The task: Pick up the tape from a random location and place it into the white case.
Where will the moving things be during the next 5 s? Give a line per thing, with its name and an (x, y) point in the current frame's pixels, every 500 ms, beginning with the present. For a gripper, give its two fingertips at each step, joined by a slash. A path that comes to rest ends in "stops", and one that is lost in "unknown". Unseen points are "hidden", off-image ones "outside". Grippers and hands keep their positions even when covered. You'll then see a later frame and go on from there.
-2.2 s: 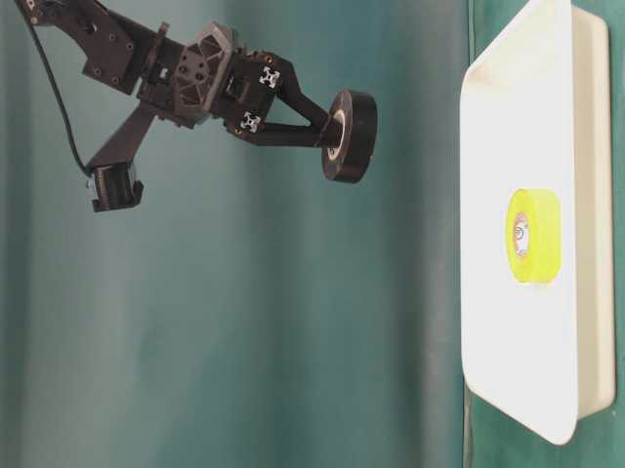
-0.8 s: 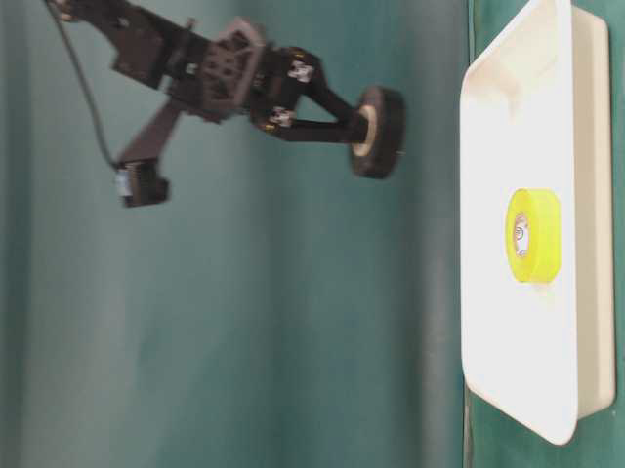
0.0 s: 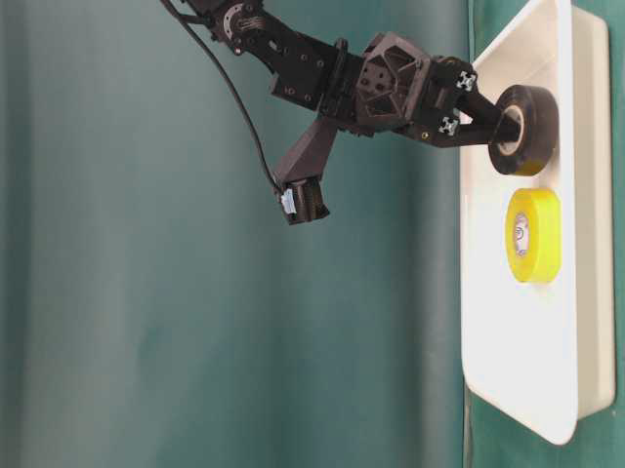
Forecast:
black tape roll: (524, 131) (528, 129) (542, 129) stops
right gripper: (537, 135)/(528, 133) (527, 129)/(522, 131) (503, 132)/(496, 135) (415, 135)/(409, 138) (397, 159)/(388, 163) (360, 132)/(344, 148) (288, 56)/(272, 72) (250, 4)/(240, 10) outside outside outside

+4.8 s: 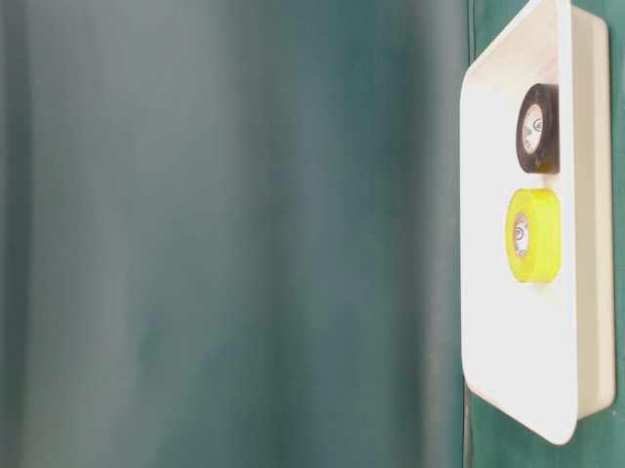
left gripper: outside outside outside outside (497, 416)/(481, 399) (542, 353)/(526, 332) outside outside outside outside outside

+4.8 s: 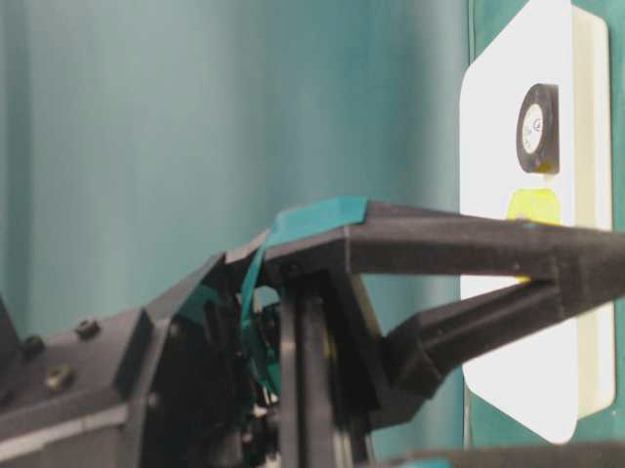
blue tape roll: hidden hidden hidden hidden hidden hidden hidden hidden (555, 441) (319, 459) (255, 464)
left gripper: outside outside outside outside outside outside outside outside (591, 456)/(581, 380) (362, 464)/(360, 397) (300, 466)/(300, 401)

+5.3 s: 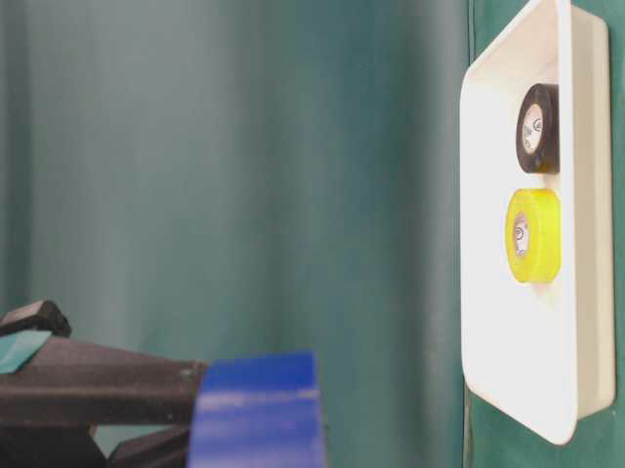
blue tape roll: (257, 464) (255, 459) (271, 395) (289, 293) (287, 279) (295, 286) (301, 290) (301, 290) (369, 304) (473, 322) (534, 326)
left gripper: (302, 466)/(302, 401) (300, 464)/(299, 395) (306, 396)/(301, 339) (308, 286)/(301, 268) (302, 278)/(296, 273) (308, 287)/(303, 283) (312, 291)/(308, 287) (312, 291)/(308, 287) (382, 305)/(376, 302) (487, 322)/(480, 319) (527, 326)/(521, 322)

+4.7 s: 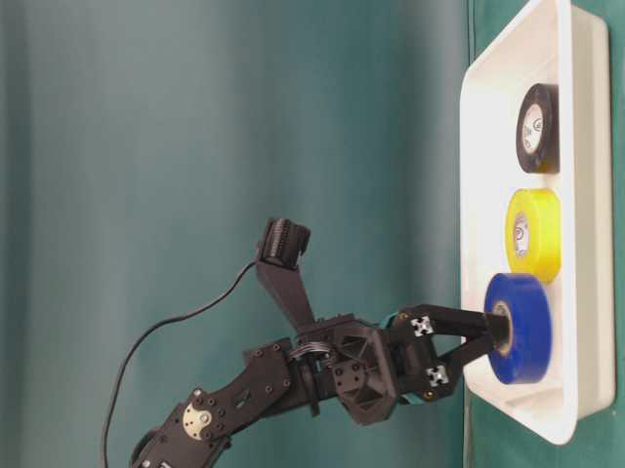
blue tape roll: (518, 329) (545, 324) (557, 322) stops
left gripper: (532, 329)/(524, 325) (524, 325)/(518, 320) (524, 323)/(518, 318) (487, 327)/(480, 322) (457, 326)/(450, 320) (450, 319)/(442, 311) (443, 321)/(433, 308) (370, 363)/(364, 338) (297, 404)/(295, 368) (223, 466)/(234, 421) outside

